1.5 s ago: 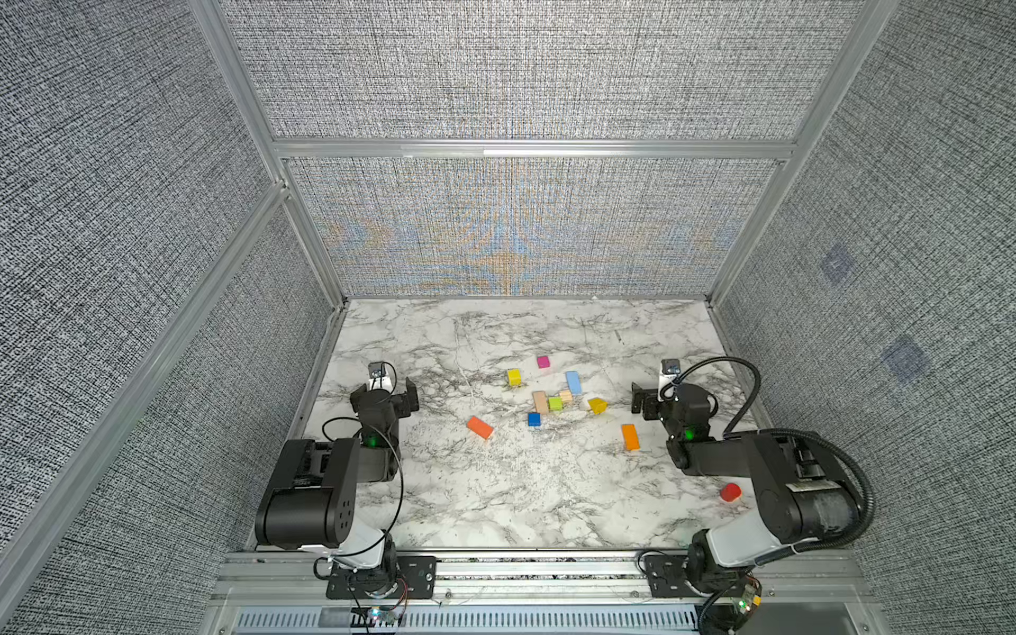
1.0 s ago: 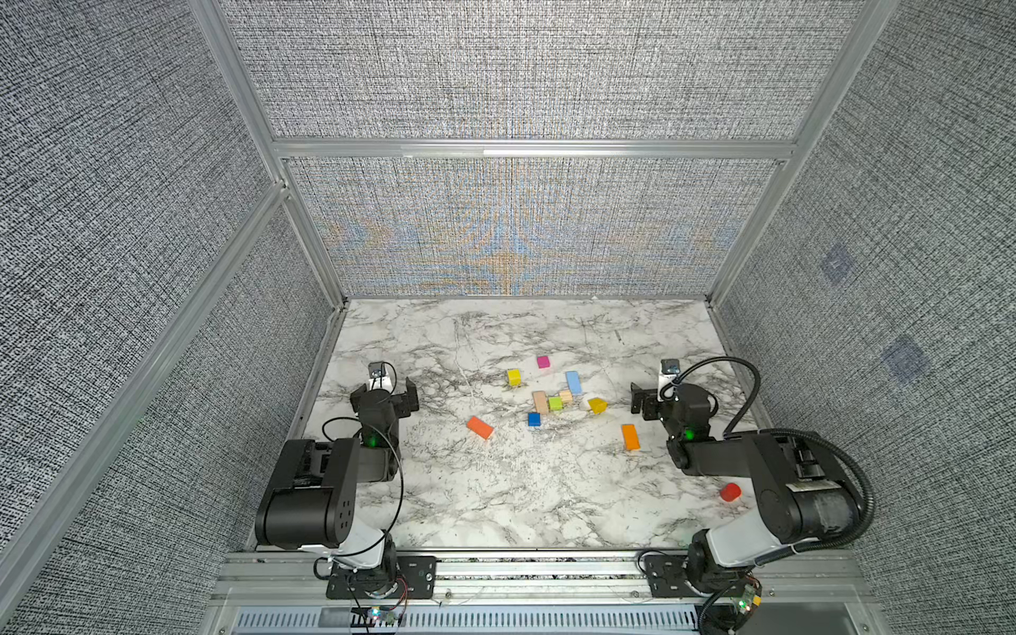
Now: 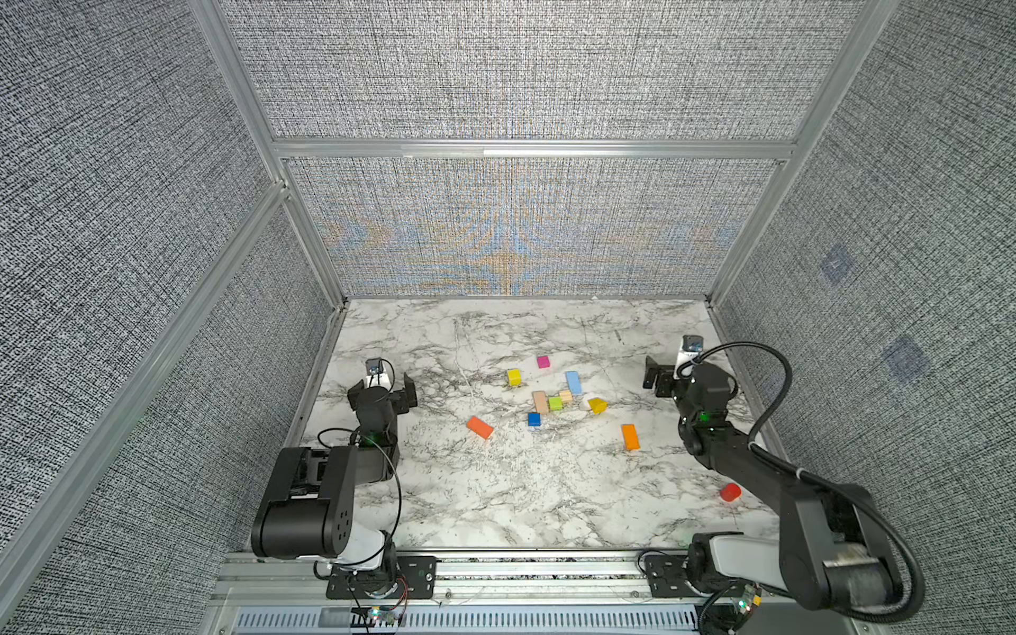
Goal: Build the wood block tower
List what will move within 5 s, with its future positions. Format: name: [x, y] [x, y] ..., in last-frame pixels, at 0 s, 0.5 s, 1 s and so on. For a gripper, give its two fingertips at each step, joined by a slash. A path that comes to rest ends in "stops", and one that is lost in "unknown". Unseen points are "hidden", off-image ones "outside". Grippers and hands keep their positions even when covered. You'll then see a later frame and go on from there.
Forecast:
natural wood rectangular block: [540, 402] [540, 402] [540, 402] [540, 402] [540, 402] [540, 402] [540, 402] [540, 402] [542, 398] [554, 410] [568, 427]
robot's left gripper: [364, 382]/[404, 376] [365, 335]/[405, 321] [393, 369]/[430, 353] [409, 402]/[449, 391] [421, 403]/[456, 398] [418, 417]/[451, 412] [419, 424]/[453, 418] [421, 424]/[455, 418] [424, 420]/[460, 414] [427, 419]/[467, 416] [433, 422]/[472, 419]
robot's right gripper: [650, 357]/[691, 359] [636, 345]/[677, 349] [594, 369]/[624, 365] [553, 384]/[573, 379] [545, 393]/[559, 390] [533, 398]/[546, 394] [534, 397]/[548, 393] [533, 403]/[546, 399] [536, 397]/[545, 395] [559, 408]/[569, 405] [575, 434]/[585, 432]

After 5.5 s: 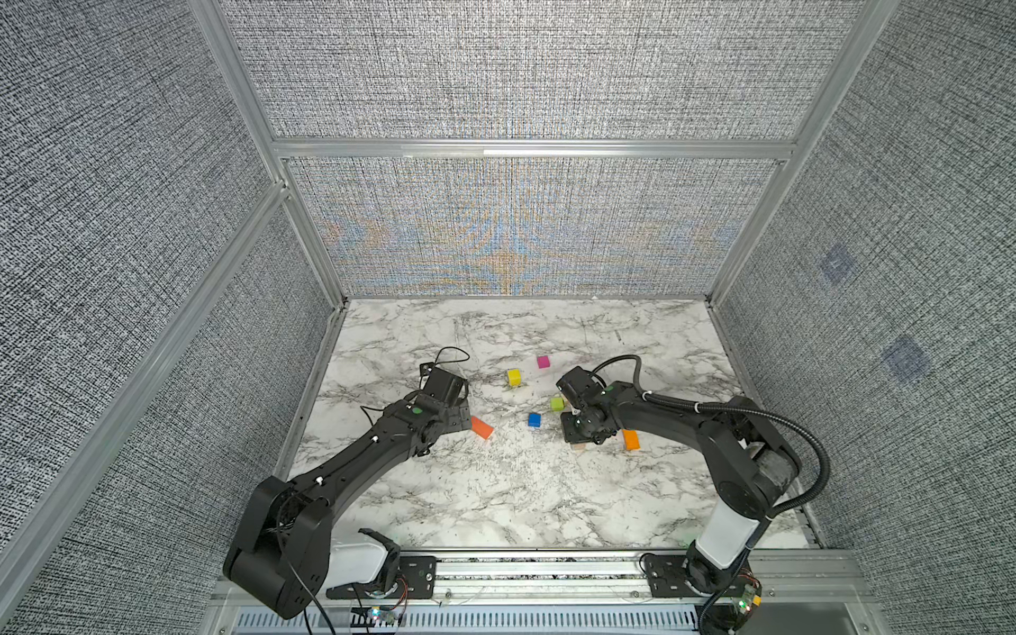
robot's left gripper: [419, 420]/[460, 412] [415, 423]/[456, 415] [398, 417]/[441, 405] [390, 429]/[427, 413] [431, 448]/[459, 431] [451, 436]/[479, 420] [462, 430]/[488, 416] [472, 423]/[494, 413] [477, 420]/[497, 413] [474, 425]/[492, 422] [479, 426]/[494, 424]
robot's right gripper: [570, 435]/[580, 434] [565, 433]/[584, 431] [556, 414]/[576, 408] [505, 405]/[520, 395] [538, 395]/[557, 391] [567, 405]/[590, 402] [579, 409]/[603, 405] stops

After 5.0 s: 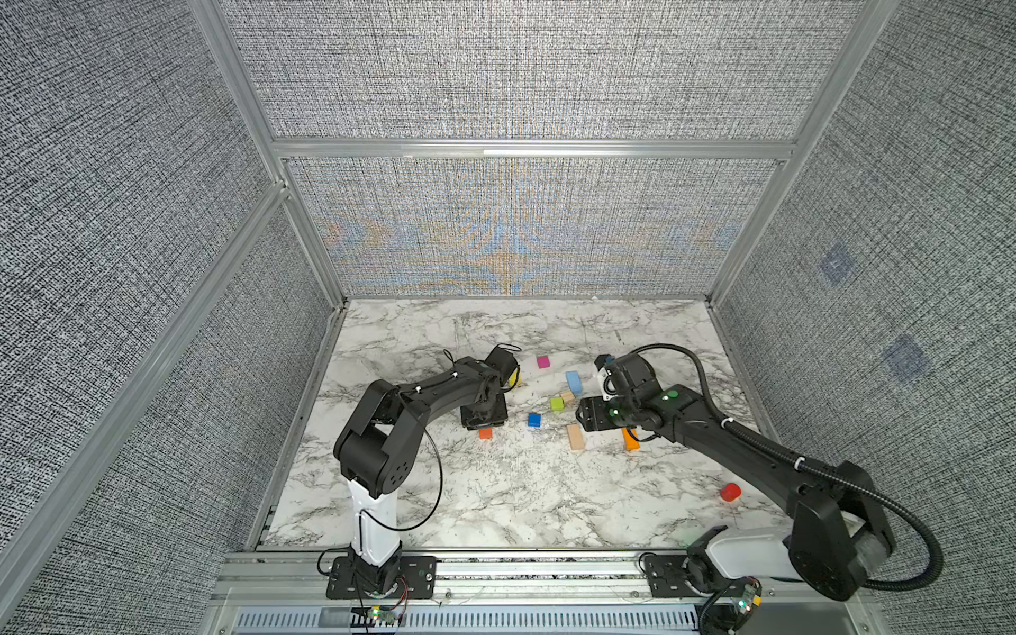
red-orange rectangular block: [486, 425] [487, 425] [495, 421] [518, 418] [539, 420] [557, 426] stops
robot's left gripper: [479, 426]/[494, 424] [481, 427]/[492, 425] [490, 421]/[501, 420] [514, 417]/[526, 416] [537, 422]/[548, 421] [552, 429]/[564, 428] [556, 433]/[568, 432] [556, 433]/[568, 432] [553, 434]/[570, 432] [545, 423]/[570, 421] [543, 427]/[544, 427]
robot's right gripper: [577, 415]/[604, 411] [574, 414]/[607, 410] [575, 412]/[612, 409] [587, 405]/[624, 406] [608, 398]/[646, 407] [620, 397]/[658, 410] [619, 397]/[657, 410] [617, 398]/[655, 412] [611, 397]/[648, 409] [606, 402]/[634, 409] [597, 420]/[598, 420]

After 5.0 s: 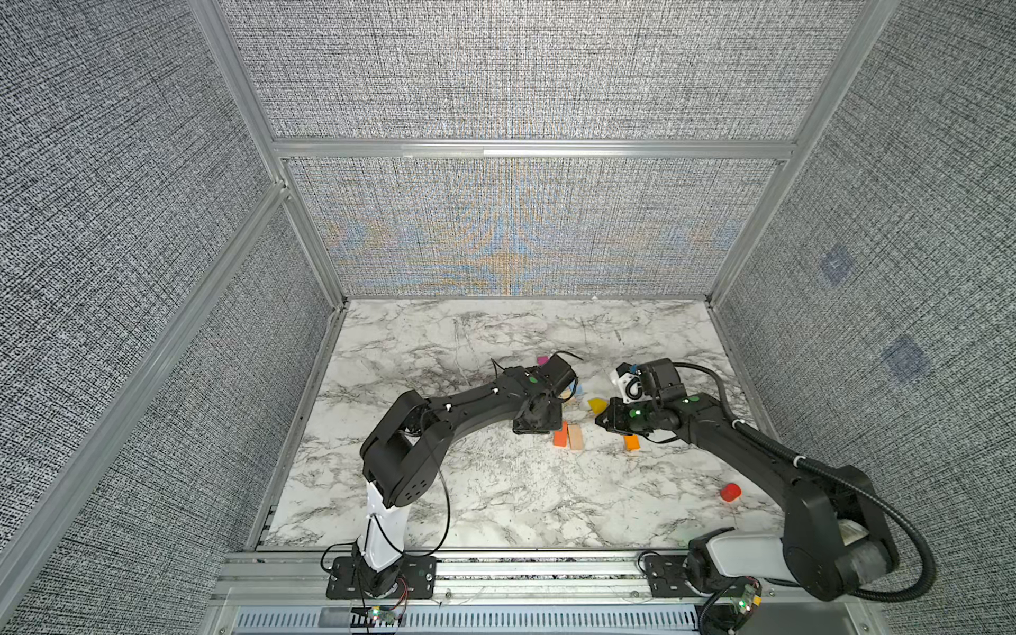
robot's left gripper: [543, 427]/[544, 427] [553, 435]/[554, 435] [556, 434]/[558, 434] [552, 438]/[553, 438] [552, 436]/[553, 436] [547, 420]/[549, 420] [521, 405]/[534, 405] [488, 398]/[521, 401] [471, 400]/[513, 404] [464, 404]/[506, 406] [459, 409]/[501, 411]
robot's right gripper: [596, 421]/[597, 421] [590, 439]/[591, 439] [586, 439]/[587, 439] [585, 436]/[585, 436] [582, 432]/[583, 432] [585, 419]/[591, 420] [588, 403]/[608, 405] [584, 383]/[614, 384] [572, 378]/[603, 377] [570, 376]/[598, 374] [570, 385]/[595, 382]

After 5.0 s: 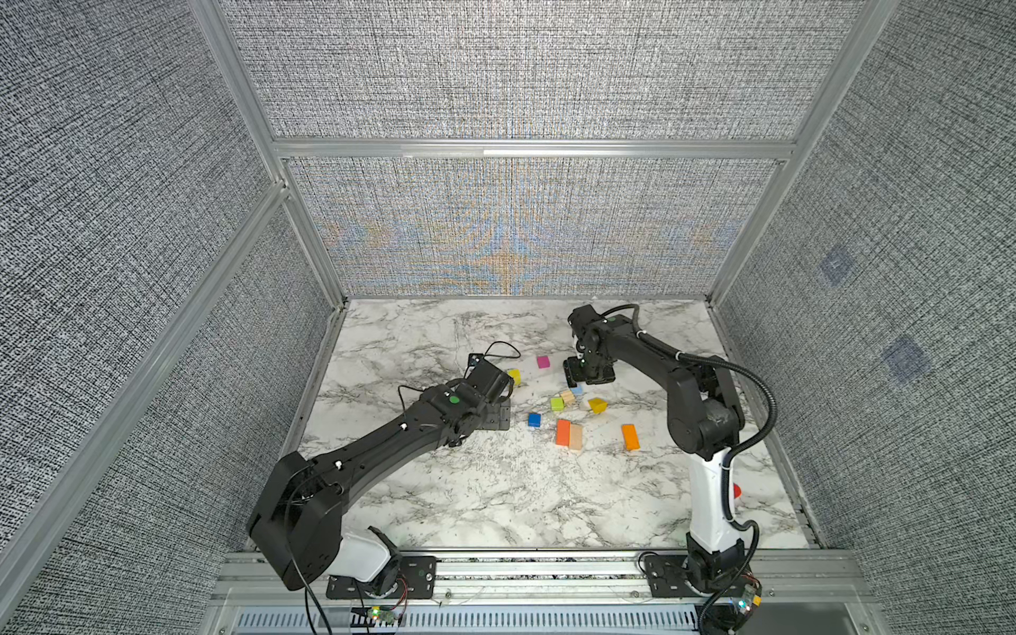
robot's right gripper: [570, 385]/[595, 382] [573, 387]/[598, 383] [582, 384]/[608, 381] [570, 384]/[599, 380] [571, 385]/[600, 381] [580, 385]/[610, 382] [591, 378]/[621, 376] [587, 374]/[619, 373] [571, 372]/[604, 373] stops

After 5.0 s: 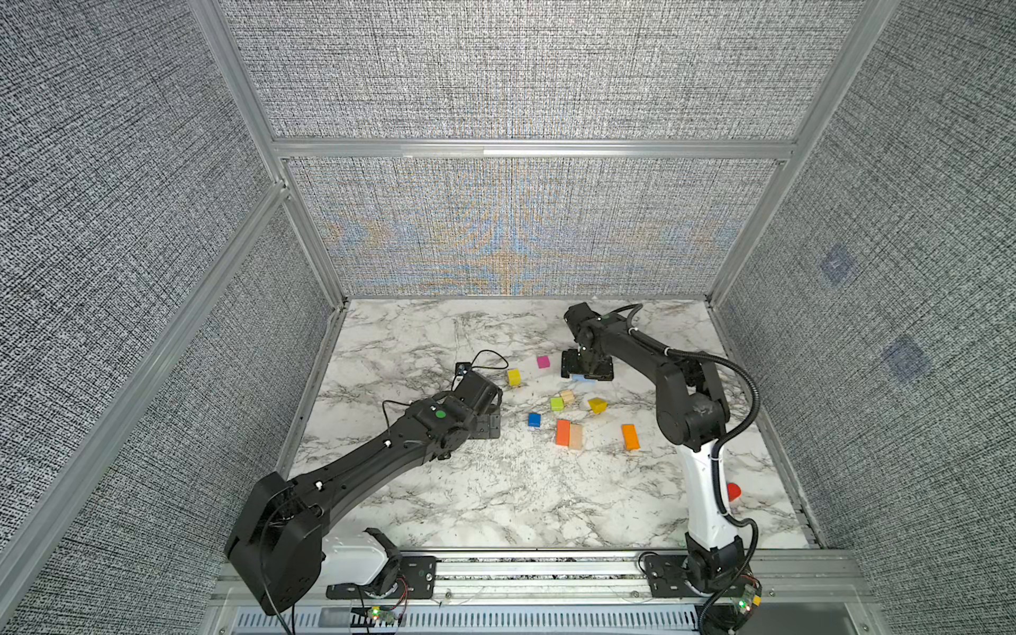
robot's right gripper: [569, 375]/[599, 378] [570, 376]/[595, 378] [574, 378]/[595, 379] [572, 384]/[594, 385] [561, 408]/[585, 408] [560, 426]/[583, 428] [562, 434]/[586, 436] [555, 435]/[579, 436] stops

